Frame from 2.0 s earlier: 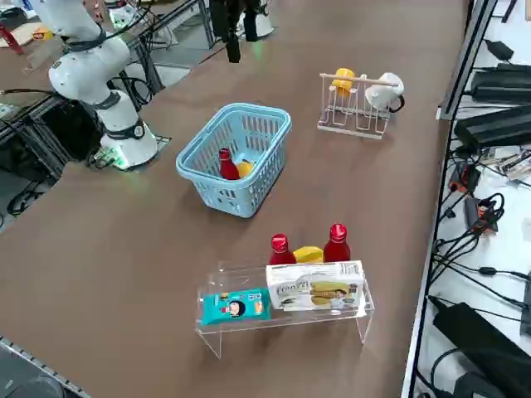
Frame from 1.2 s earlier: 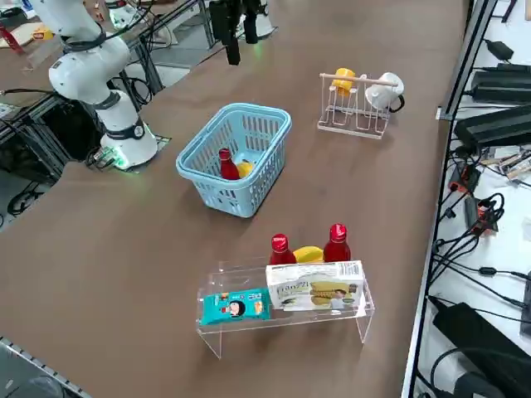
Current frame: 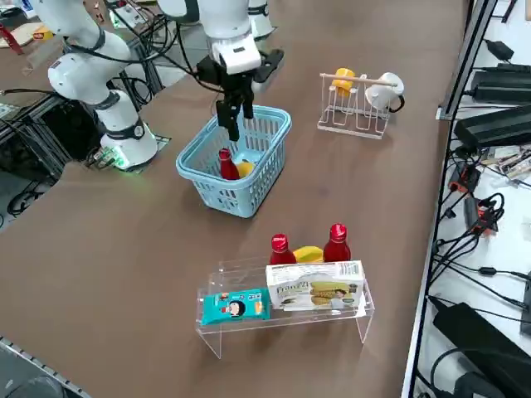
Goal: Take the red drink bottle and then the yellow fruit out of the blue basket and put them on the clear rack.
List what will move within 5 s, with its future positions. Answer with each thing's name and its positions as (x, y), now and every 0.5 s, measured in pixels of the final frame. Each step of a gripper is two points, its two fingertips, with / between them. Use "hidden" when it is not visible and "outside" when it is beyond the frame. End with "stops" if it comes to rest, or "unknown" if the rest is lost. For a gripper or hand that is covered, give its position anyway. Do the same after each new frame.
red drink bottle: (230, 172) (230, 172) (230, 172) (230, 172) (230, 172) (230, 172) (230, 172) (229, 154) (232, 140) (244, 160) (257, 180)
gripper: (234, 139)/(249, 118) (223, 156)/(238, 134) (219, 165)/(233, 143) (219, 166)/(231, 147) (221, 166)/(231, 151) (224, 167)/(231, 156) (224, 167)/(230, 158) (222, 153)/(228, 145) (224, 109)/(230, 100) (234, 113)/(240, 105) (251, 153)/(253, 143)

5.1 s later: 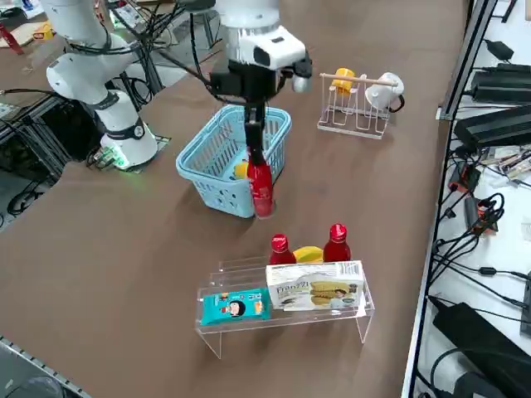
red drink bottle: (260, 185) (249, 201) (239, 217) (232, 234) (225, 251) (226, 257) (224, 260) (224, 263) stops
gripper: (257, 162)/(257, 152) (262, 178)/(262, 167) (238, 197)/(237, 186) (228, 215)/(225, 204) (222, 234)/(220, 222) (222, 241)/(220, 229) (223, 243)/(221, 231) (220, 252)/(217, 232) (225, 247)/(223, 215) (233, 196)/(234, 164) (249, 142)/(256, 114)

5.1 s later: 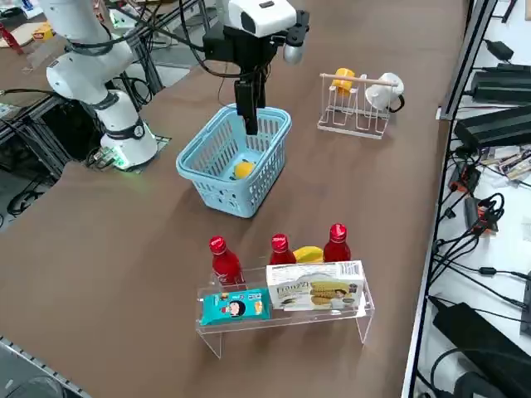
gripper: (251, 134)/(260, 108) (252, 129)/(265, 107) (243, 144)/(255, 124) (250, 150)/(262, 132) (249, 162)/(261, 143) (248, 169)/(259, 150) (247, 174)/(259, 156) (246, 178)/(258, 159) (246, 181)/(259, 162) (245, 182)/(257, 164) (244, 183)/(256, 166)

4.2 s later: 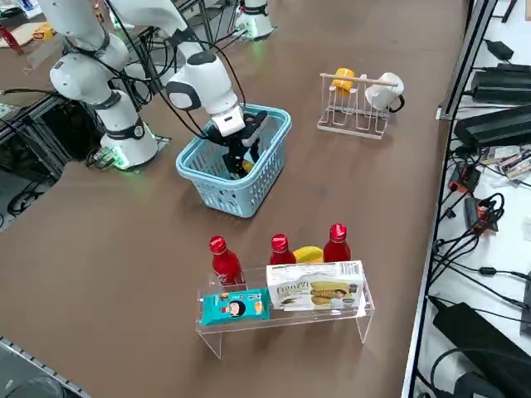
yellow lemon-like fruit: (244, 170) (244, 170) (244, 170) (244, 168) (243, 151) (241, 134) (243, 134) (247, 151) (251, 167) (250, 194) (249, 221)
gripper: (245, 181)/(258, 163) (244, 183)/(257, 164) (245, 183)/(256, 167) (244, 181)/(256, 165) (243, 165)/(255, 149) (242, 146)/(255, 130) (237, 133)/(249, 118) (249, 149)/(253, 135) (261, 179)/(259, 162) (264, 212)/(257, 193) (263, 241)/(254, 222)

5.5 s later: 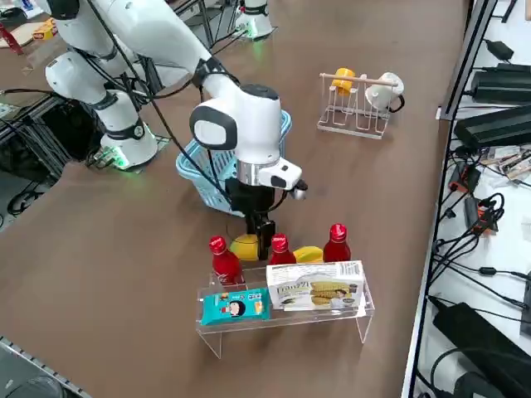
yellow lemon-like fruit: (248, 247) (248, 253) (248, 260) (251, 266) (254, 268) stops
gripper: (262, 258)/(252, 239) (259, 267)/(248, 247) (258, 268)/(247, 248) (260, 269)/(248, 247) (269, 253)/(259, 230) (276, 208)/(273, 184) (268, 143)/(272, 121) (256, 80)/(268, 57) (250, 49)/(267, 27) (241, 39)/(258, 21) (223, 45)/(243, 28)

